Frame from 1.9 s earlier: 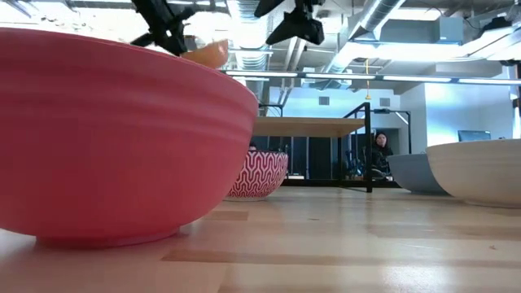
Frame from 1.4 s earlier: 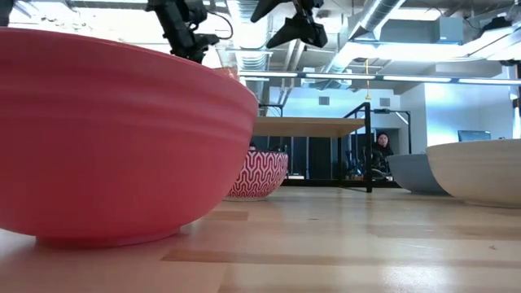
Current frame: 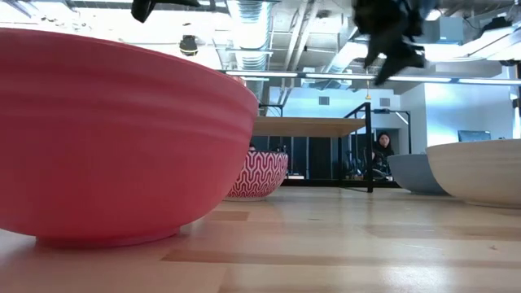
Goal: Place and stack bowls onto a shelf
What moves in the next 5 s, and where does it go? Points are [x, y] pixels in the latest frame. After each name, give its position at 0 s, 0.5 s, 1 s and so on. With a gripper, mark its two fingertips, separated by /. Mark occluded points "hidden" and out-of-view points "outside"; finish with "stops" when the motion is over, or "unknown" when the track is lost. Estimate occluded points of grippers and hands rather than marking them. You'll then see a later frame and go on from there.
red and white patterned bowl: [247, 175] [247, 175] [247, 175] [248, 168] [254, 131] [256, 91] [248, 52] [253, 42] [260, 56] [269, 69] [265, 62]
robot's left gripper: outside [236, 8]/outside [213, 48]/[222, 36] [164, 76]/[175, 66] [159, 78]/[170, 69] [175, 57]/[186, 44] [197, 42]/[207, 28] [205, 44]/[220, 27] [214, 53]/[226, 39] [225, 39]/[241, 21] [233, 55]/[247, 39]
robot's right gripper: [363, 70]/[375, 87] [375, 98]/[387, 113] [297, 115]/[315, 135] [264, 160]/[285, 173] [272, 171]/[275, 173] [276, 115]/[278, 117] [265, 65]/[268, 67] [273, 61]/[275, 63] [283, 69]/[286, 71] [291, 78]/[294, 80] [283, 63]/[286, 64]

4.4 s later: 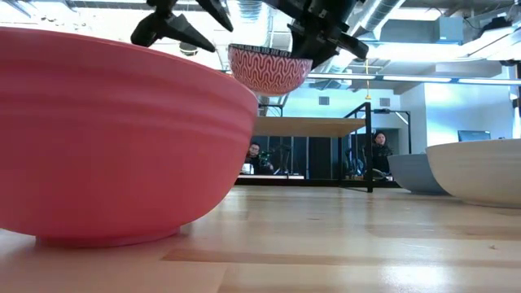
red and white patterned bowl: [269, 70] [265, 63] [261, 56] [258, 56] [256, 46] [241, 25] [214, 0] [208, 0] [217, 22] [218, 52] [214, 69]
robot's left gripper: [222, 37]/[237, 20] [231, 50]/[245, 34] [236, 56]/[245, 48] [240, 55]/[245, 50] [239, 58]/[240, 57] [228, 47]/[228, 47] [213, 1]/[213, 0] outside [201, 8]/[201, 8] [206, 63]/[206, 63] [201, 68]/[202, 68]
robot's right gripper: [291, 78]/[293, 79] [287, 70]/[290, 72] [283, 59]/[286, 61] [283, 57]/[288, 61] [278, 49]/[289, 57] outside/[293, 16] outside outside/[317, 4] outside/[324, 12] [318, 6]/[331, 19] [318, 13]/[331, 25]

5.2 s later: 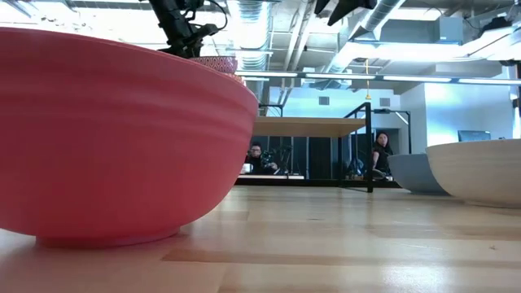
red and white patterned bowl: [214, 69] [217, 75] [219, 70] [219, 76] stops
robot's left gripper: [200, 69]/[201, 68] [203, 75]/[204, 75] [205, 74]/[206, 73] [205, 75]/[210, 72] [202, 74]/[211, 68] [195, 47]/[203, 42] outside outside outside outside outside
robot's right gripper: [319, 15]/[331, 26] [319, 16]/[332, 26] [308, 42]/[322, 51] [303, 41]/[318, 51] [309, 45]/[323, 54] [308, 45]/[320, 56] [312, 42]/[321, 60] [327, 36]/[337, 59] [413, 80]/[428, 85] [451, 111]/[470, 117] [446, 99]/[458, 112]

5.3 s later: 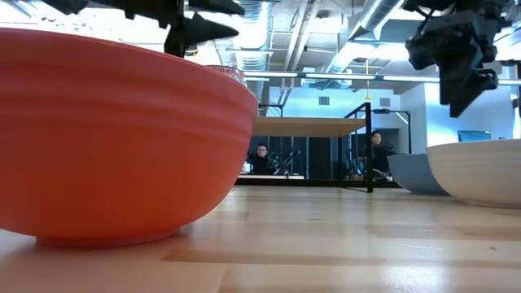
gray bowl: [431, 173] [431, 173] [431, 173] [439, 171] [411, 111] [331, 78] [311, 103] stops
large red bowl: [91, 137] [91, 137] [91, 137] [91, 137] [91, 137] [91, 137] [91, 137] [91, 137] [91, 137] [82, 125] [84, 116]
robot's left gripper: [243, 19]/[247, 2] [257, 37]/[263, 20] [257, 38]/[263, 21] [256, 40]/[263, 24] [255, 46]/[262, 30] [251, 50]/[258, 37] [219, 57]/[226, 44] [209, 66]/[211, 50] [179, 84]/[180, 64] [140, 117]/[137, 95] [118, 170]/[119, 164]
robot's right gripper: [442, 104]/[452, 117] [433, 133]/[444, 139] [417, 164]/[425, 164] [422, 163]/[422, 163] [390, 105]/[391, 105] [321, 69]/[321, 69] [302, 97]/[302, 97] [304, 95]/[307, 97] [295, 55]/[303, 63] [294, 16]/[305, 31] [292, 15]/[309, 36]

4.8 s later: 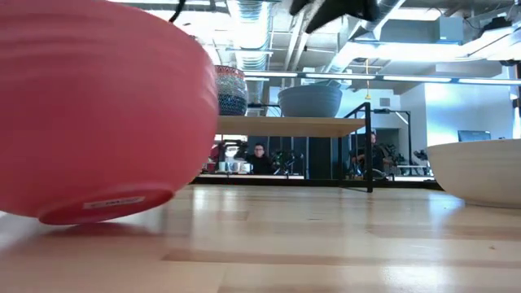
large red bowl: [68, 107] [107, 128] [178, 63] [239, 11] [263, 5] [274, 0] [289, 3] [303, 51] [306, 72] [308, 83] [309, 94]
robot's left gripper: [115, 170]/[114, 157] [154, 132]/[154, 132] [198, 46]/[198, 46] [226, 15]/[226, 15] [250, 1]/[251, 1] outside outside outside outside outside outside
robot's right gripper: [295, 14]/[309, 32] [290, 18]/[305, 39] outside/[287, 3] outside/[300, 6] outside outside [296, 9]/[300, 12] [308, 56]/[309, 56] [318, 87]/[319, 87] [313, 91]/[320, 96] [325, 75]/[335, 80]

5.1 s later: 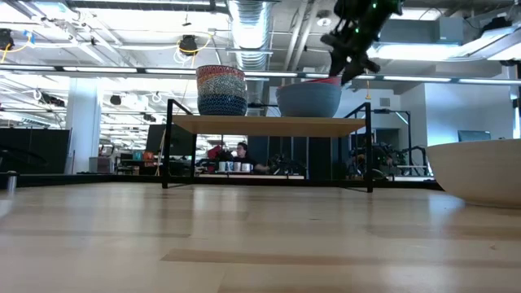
cream bowl: [503, 173] [503, 173] [503, 173] [503, 173] [503, 173] [503, 173] [503, 173] [503, 173] [503, 173] [497, 173] [450, 116]
robot's left gripper: outside outside outside outside outside outside outside [269, 19]/outside [254, 28]/[264, 9] [253, 33]/[264, 15] [279, 53]/[291, 35]
robot's right gripper: [327, 82]/[336, 87] [327, 67]/[335, 72] [328, 85]/[335, 91] [322, 64]/[329, 71] [320, 77]/[325, 83] [354, 42]/[359, 51] [433, 73]/[438, 80] [477, 139]/[489, 140] [488, 158]/[495, 158] [491, 169]/[494, 169] [458, 131]/[458, 132]

